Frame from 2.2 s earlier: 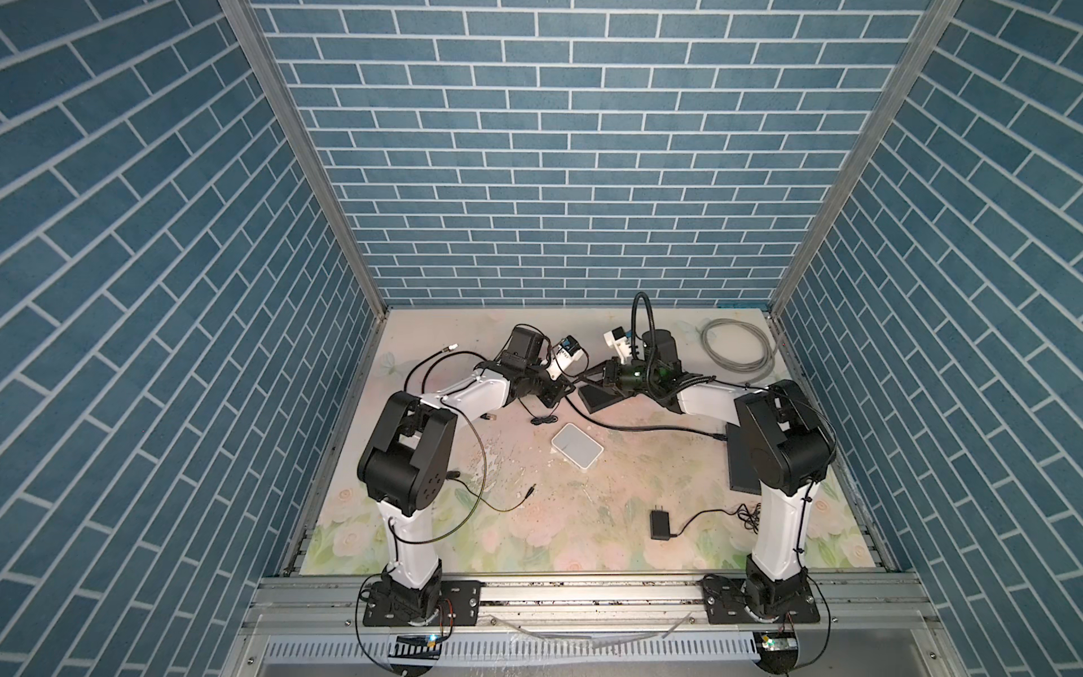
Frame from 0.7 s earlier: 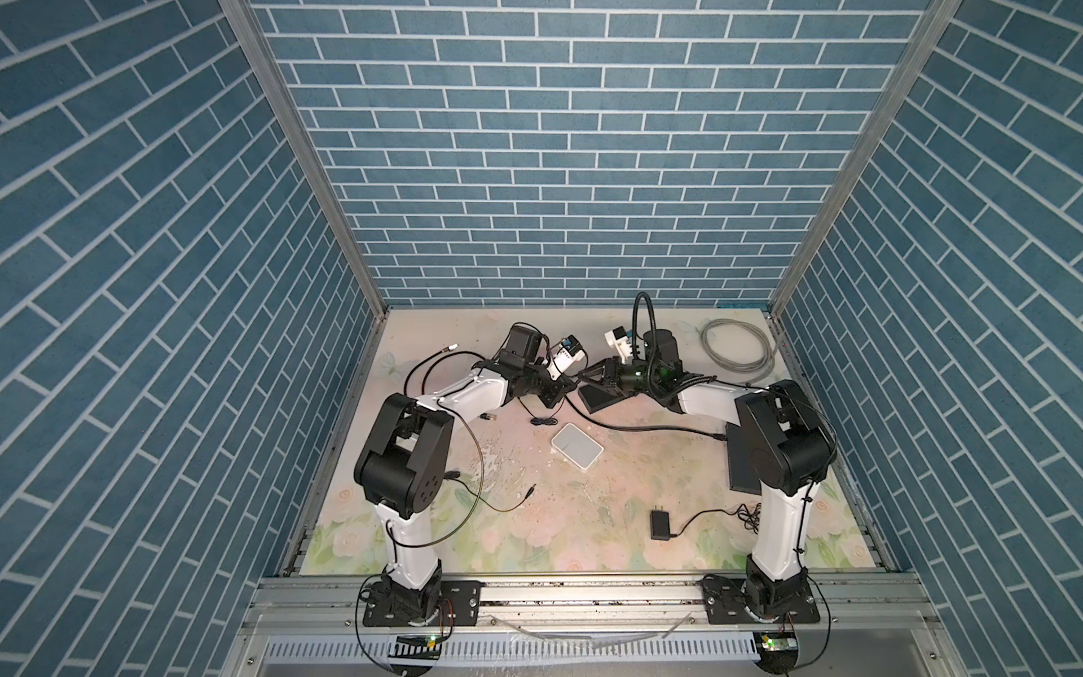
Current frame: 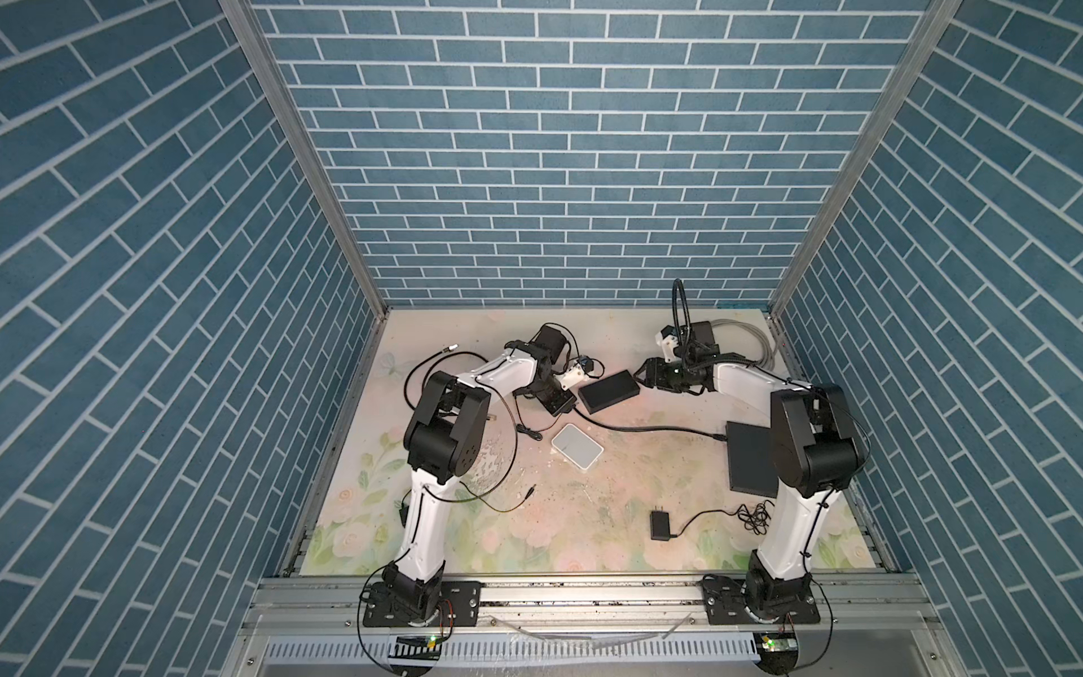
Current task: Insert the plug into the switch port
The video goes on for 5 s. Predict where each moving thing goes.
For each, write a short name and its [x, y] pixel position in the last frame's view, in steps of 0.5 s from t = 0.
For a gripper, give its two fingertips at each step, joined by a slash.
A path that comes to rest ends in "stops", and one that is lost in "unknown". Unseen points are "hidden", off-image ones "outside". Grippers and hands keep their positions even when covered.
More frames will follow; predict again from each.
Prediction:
robot's right gripper: [635, 376]/[651, 380] [629, 381]/[645, 385] [626, 378]/[640, 381] [622, 380]/[636, 382] [620, 382]/[632, 381] [621, 385]/[631, 382] [615, 385]/[626, 382] [626, 377]/[640, 373] [622, 387]/[634, 384] stops

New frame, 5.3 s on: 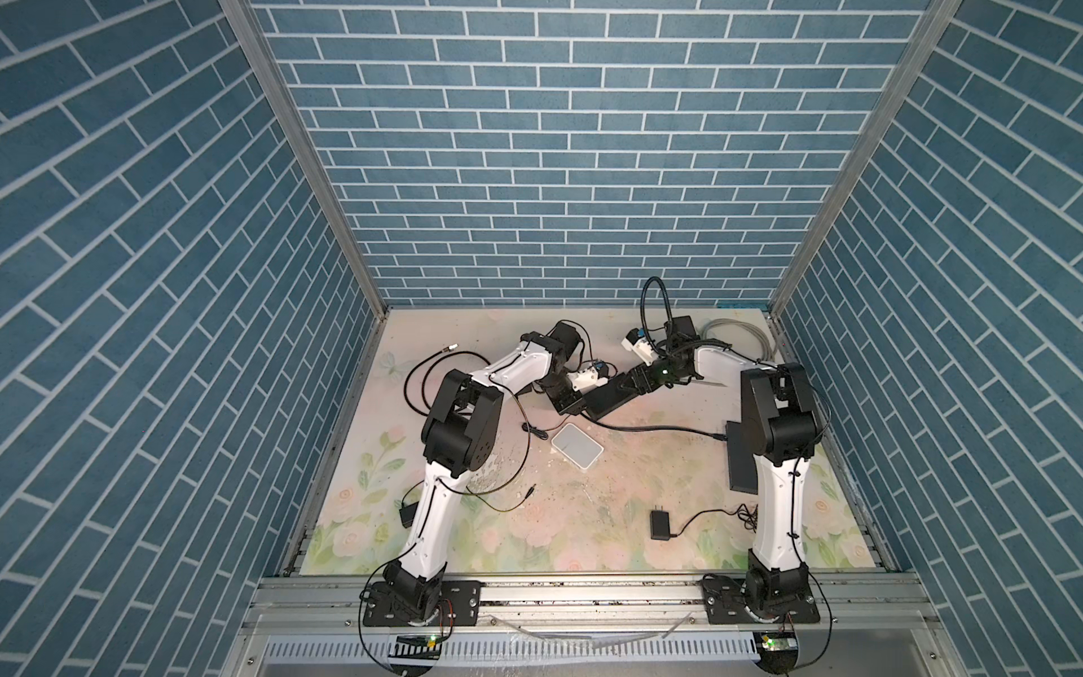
robot's left gripper: [577, 413]/[578, 414] [577, 415]/[577, 416] [576, 416]/[577, 417] [581, 418]/[581, 419] [585, 418]/[586, 419] [587, 417]/[588, 417] [588, 416]/[588, 417] [588, 416]/[589, 417] [579, 390]/[585, 394] [574, 355]/[581, 358] [573, 378]/[580, 385]

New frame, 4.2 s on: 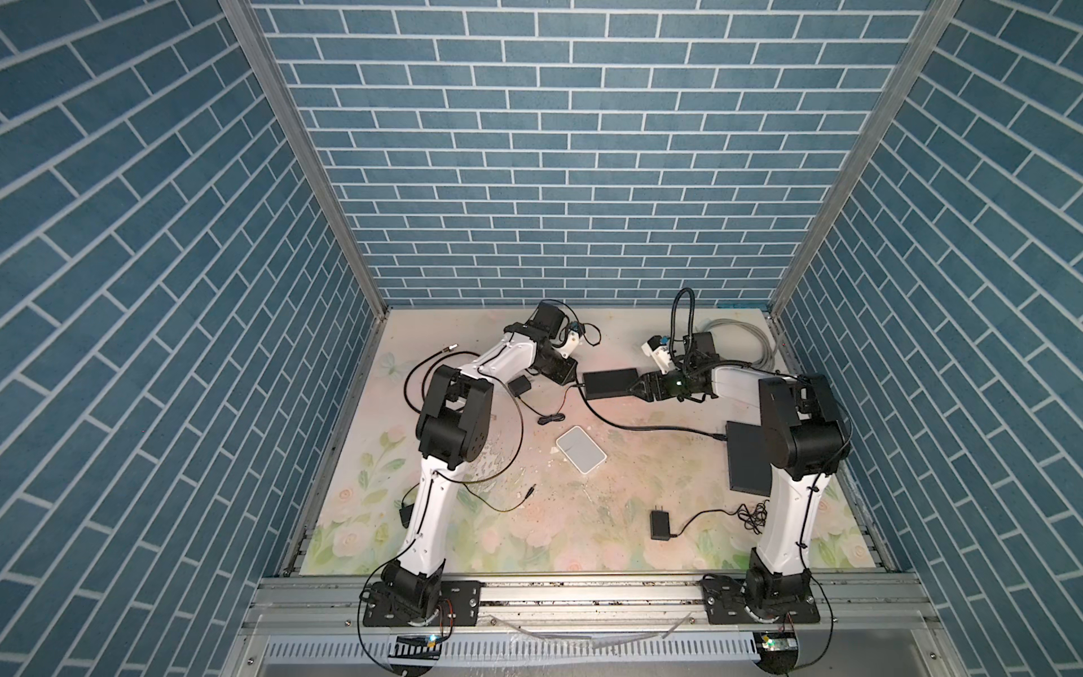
robot's left gripper: [567, 375]/[575, 379] [577, 360]/[585, 364] [567, 386]/[574, 393] [570, 387]/[573, 390] [572, 390]/[573, 391] [573, 406]/[573, 407] [573, 410]/[574, 411] [574, 404]/[578, 411] [567, 369]/[574, 378] [578, 360]/[587, 367] [577, 365]/[586, 372]
robot's right gripper: [628, 389]/[641, 387] [632, 378]/[646, 376] [630, 384]/[644, 383] [627, 380]/[641, 380] [624, 383]/[637, 382] [622, 390]/[632, 386] [622, 395]/[631, 390] [619, 393]/[629, 388] [656, 376]/[671, 371] [671, 393]/[684, 383] [677, 391]/[684, 385]

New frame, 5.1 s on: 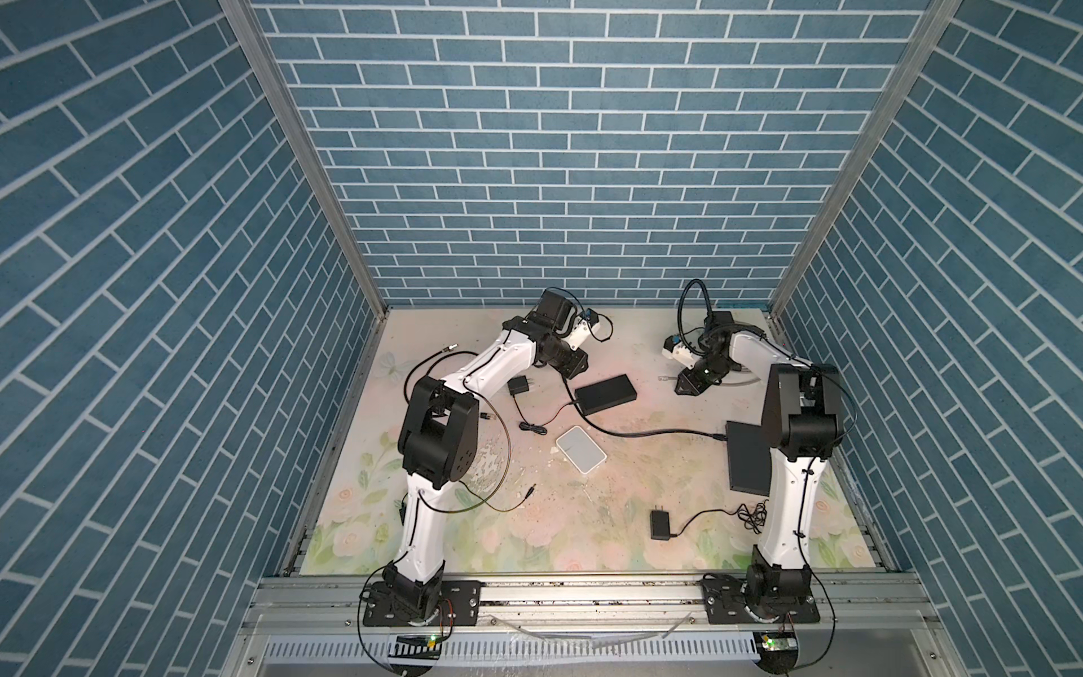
coiled grey ethernet cable: [736, 349] [736, 349] [736, 349] [736, 350] [736, 352] [736, 365] [736, 380] [736, 393] stops
robot's left gripper: [577, 362]/[586, 369] [613, 355]/[622, 362] [607, 368]/[616, 375] [607, 365]/[615, 372] [605, 365]/[614, 372] [616, 362]/[625, 368] [632, 371]/[644, 374] [627, 364]/[637, 361] [634, 378]/[642, 374] [638, 374]/[644, 371] [642, 374]/[644, 374]
robot's right gripper: [677, 392]/[682, 388] [668, 386]/[679, 378] [676, 391]/[685, 383] [679, 376]/[692, 364] [682, 383]/[692, 375] [680, 391]/[680, 391] [672, 387]/[672, 387] stops

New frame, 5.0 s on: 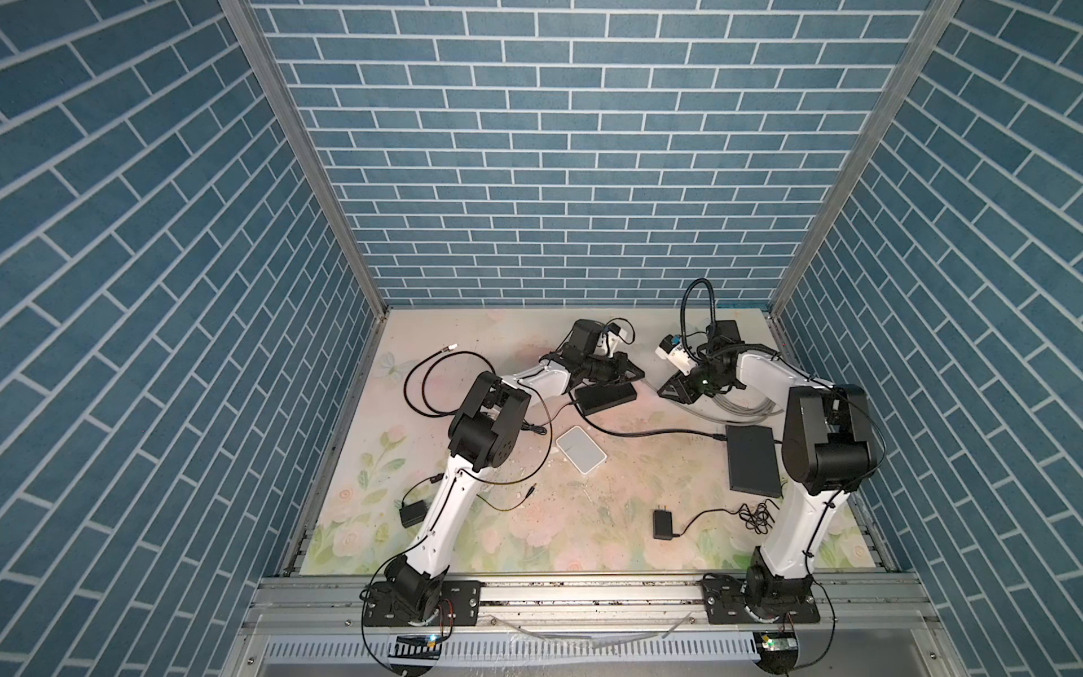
robot's left gripper: [642, 375]/[644, 375] [652, 376]/[653, 376] [652, 381]/[654, 381] [646, 379]/[651, 380] [638, 374]/[644, 375] [646, 372]/[652, 372] [643, 380]/[650, 378] [645, 380]/[652, 378] [645, 383]/[650, 381] [646, 382]/[648, 381] [646, 396]/[647, 397]

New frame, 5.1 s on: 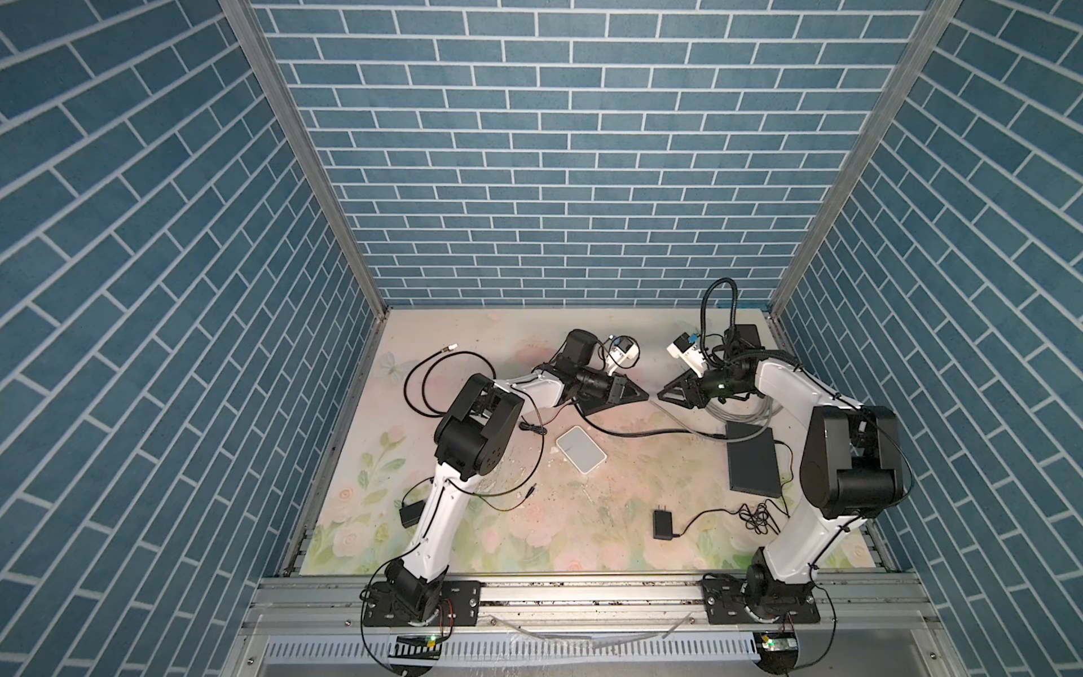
robot's left gripper: [645, 395]/[647, 396] [645, 389]/[646, 390] [646, 386]/[647, 387] [642, 381]/[643, 385] [602, 355]/[611, 358] [577, 374]/[587, 378] [600, 378]/[609, 382] [615, 381]/[623, 383] [624, 377]/[631, 378] [628, 382]/[633, 382] [618, 386]/[625, 390]
robot's right gripper: [658, 396]/[664, 390] [654, 403]/[657, 399] [654, 398]/[654, 396] [652, 398]/[652, 398] [654, 401]/[655, 400] [655, 393]/[655, 392] [647, 393]/[647, 392] [642, 391]/[643, 390] [637, 392]/[638, 391] [637, 391]/[637, 390] [633, 400]/[634, 399]

